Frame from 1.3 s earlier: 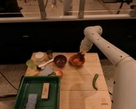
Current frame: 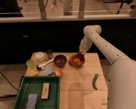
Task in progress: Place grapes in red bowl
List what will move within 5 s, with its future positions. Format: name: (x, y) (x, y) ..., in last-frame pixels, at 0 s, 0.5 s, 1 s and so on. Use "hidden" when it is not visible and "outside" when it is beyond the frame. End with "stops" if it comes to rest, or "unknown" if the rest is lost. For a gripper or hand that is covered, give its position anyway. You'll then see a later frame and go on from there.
dark purple grapes: (81, 56) (80, 59) (79, 61) stops

